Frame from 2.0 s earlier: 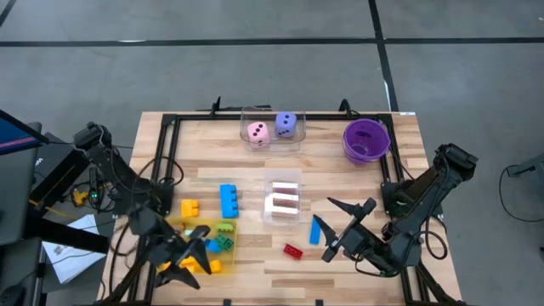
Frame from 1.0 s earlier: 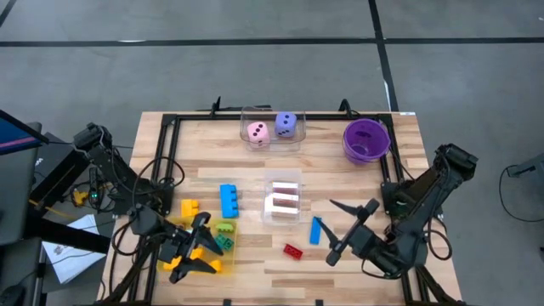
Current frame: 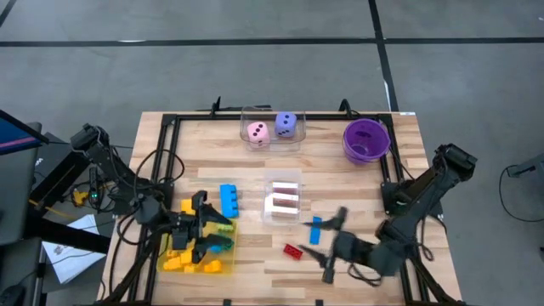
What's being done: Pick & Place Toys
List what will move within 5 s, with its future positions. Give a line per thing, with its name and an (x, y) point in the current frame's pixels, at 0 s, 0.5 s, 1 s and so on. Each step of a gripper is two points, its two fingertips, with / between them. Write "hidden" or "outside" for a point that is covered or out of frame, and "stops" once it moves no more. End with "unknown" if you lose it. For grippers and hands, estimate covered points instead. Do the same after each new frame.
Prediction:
robot's left gripper: (232, 224)/(232, 241) (244, 195)/(246, 210) (245, 191)/(248, 206) (244, 197)/(246, 213) stops
robot's right gripper: (299, 240)/(306, 221) (298, 222)/(308, 211) (305, 230)/(317, 224) (309, 235)/(322, 230) (305, 235)/(318, 230) (310, 236)/(322, 231) (308, 236)/(321, 231) (311, 235)/(324, 230) (314, 237)/(326, 232) (317, 236)/(330, 231) (318, 237)/(324, 234)

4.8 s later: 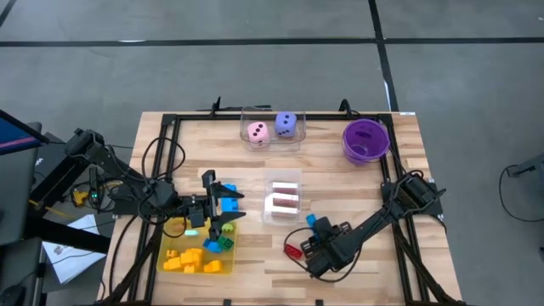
thin blue block: (315, 228) (317, 228) (320, 241) (306, 239) (286, 244) (277, 246) (270, 246) (268, 249) (269, 248) (259, 243) (247, 239)
robot's left gripper: (245, 198)/(246, 214) (245, 198)/(246, 214) (247, 207)/(246, 222) (251, 224)/(249, 238) (263, 236)/(260, 247) (270, 245)/(265, 255) (270, 245)/(266, 254) (270, 245)/(267, 252) (268, 247)/(267, 248) (262, 239)/(261, 241) (248, 236)/(247, 238)
robot's right gripper: (317, 237)/(327, 232) (320, 240)/(326, 237) (323, 252)/(328, 248) (316, 248)/(320, 242) (290, 254)/(293, 246) (284, 258)/(287, 250) (277, 254)/(279, 246) (274, 256)/(276, 248) (274, 257)/(276, 245) (287, 243)/(293, 229) (303, 228)/(310, 214)

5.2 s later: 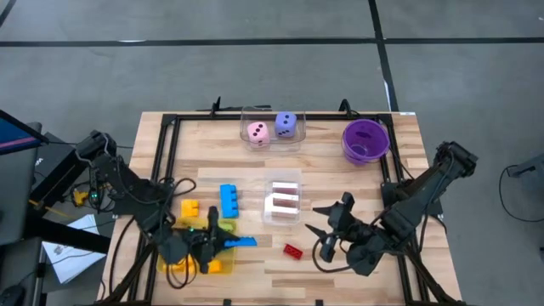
thin blue block: (241, 242) (224, 248) (209, 252) (208, 252) (207, 252) (215, 256) (219, 258) stops
robot's left gripper: (240, 239)/(240, 242) (223, 246)/(223, 249) (210, 252)/(210, 255) (207, 252)/(207, 254) (208, 251)/(207, 254) (209, 247)/(209, 254) (211, 240)/(211, 253) (214, 231)/(215, 245) (226, 200)/(235, 223) (242, 163)/(256, 182) (226, 171)/(240, 185)
robot's right gripper: (305, 225)/(312, 210) (310, 213)/(317, 198) (306, 203)/(314, 188) (305, 201)/(312, 186) (305, 202)/(312, 187) (305, 202)/(312, 188) (305, 202)/(312, 188) (305, 202)/(312, 188) (306, 204)/(314, 190) (312, 215)/(318, 201) (312, 214)/(318, 200)

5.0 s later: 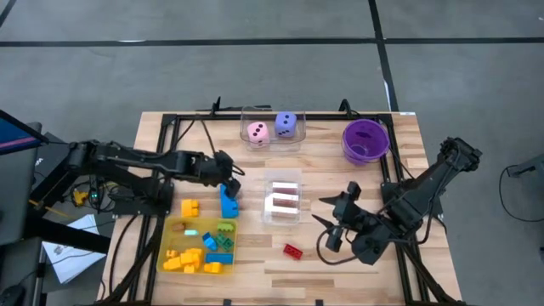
robot's left gripper: (226, 171)/(240, 185) (235, 176)/(240, 193) (231, 176)/(234, 186) (232, 181)/(233, 189) (232, 184)/(233, 192) (231, 187)/(232, 195) (231, 187)/(231, 191) (242, 180)/(242, 180) (239, 189)/(241, 205) (234, 186)/(239, 204) (228, 183)/(235, 201)

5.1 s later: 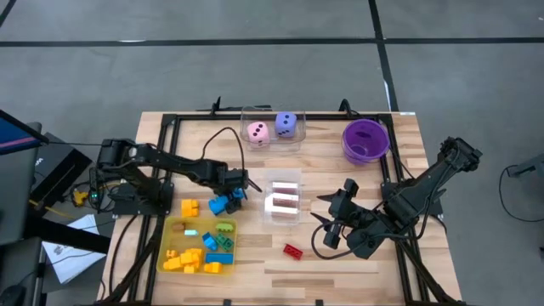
large blue block: (226, 201) (226, 199) (222, 209) (218, 218) (213, 228) (211, 242) (208, 244) (206, 245) (206, 249) stops
robot's left gripper: (229, 186)/(236, 203) (230, 187)/(235, 200) (243, 180)/(247, 192) (239, 190)/(239, 204) (225, 218)/(224, 232) (222, 234)/(220, 250) (220, 234)/(217, 249) (218, 230)/(215, 249) (216, 229)/(213, 248) (218, 224)/(215, 244) (242, 233)/(231, 257)

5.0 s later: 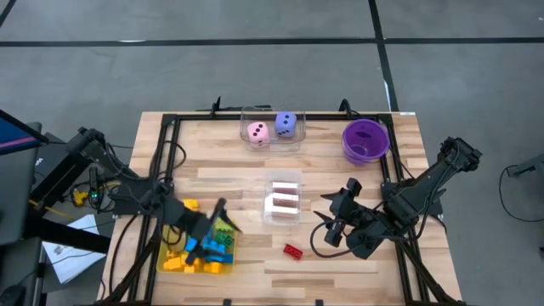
robot's left gripper: (242, 233)/(231, 257) (246, 268)/(232, 288) (248, 265)/(236, 284) (257, 230)/(255, 251) (256, 209)/(256, 228) (254, 202)/(256, 222) stops
robot's right gripper: (313, 211)/(320, 197) (319, 221)/(325, 207) (311, 232)/(317, 219) (301, 252)/(306, 239) (290, 252)/(295, 239) (291, 263)/(296, 249) (290, 255)/(297, 242) stops

